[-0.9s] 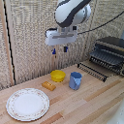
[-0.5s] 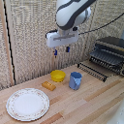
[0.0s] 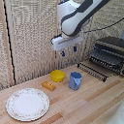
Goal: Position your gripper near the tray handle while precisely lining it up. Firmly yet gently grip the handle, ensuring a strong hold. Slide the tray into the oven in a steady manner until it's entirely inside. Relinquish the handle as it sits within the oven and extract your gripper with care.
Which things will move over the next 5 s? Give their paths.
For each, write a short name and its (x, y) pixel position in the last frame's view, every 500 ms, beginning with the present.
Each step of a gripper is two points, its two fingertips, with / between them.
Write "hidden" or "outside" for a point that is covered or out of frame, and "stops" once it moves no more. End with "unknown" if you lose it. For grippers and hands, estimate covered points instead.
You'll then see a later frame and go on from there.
dark gray ribbed oven tray: (107, 57) (107, 57) (107, 57) (107, 57) (107, 57) (107, 57) (107, 57) (107, 57) (108, 57) (110, 56) (111, 55)
gripper: (74, 51)/(64, 55) (80, 53)/(71, 58) (86, 54)/(78, 60) (90, 52)/(83, 60) (97, 53)/(90, 61) (100, 54)/(93, 61) (100, 55)/(94, 62) (99, 58)/(93, 65) (98, 60)/(94, 65) (98, 60)/(97, 61) (98, 59)/(98, 59)

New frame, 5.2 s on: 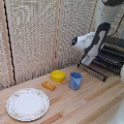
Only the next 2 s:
dark gray ribbed oven tray: (112, 55) (116, 53) (119, 52) stops
gripper: (100, 58)/(100, 58) (103, 57)/(103, 57) (106, 56)/(106, 56) (108, 55)/(106, 57) (106, 52)/(100, 58)

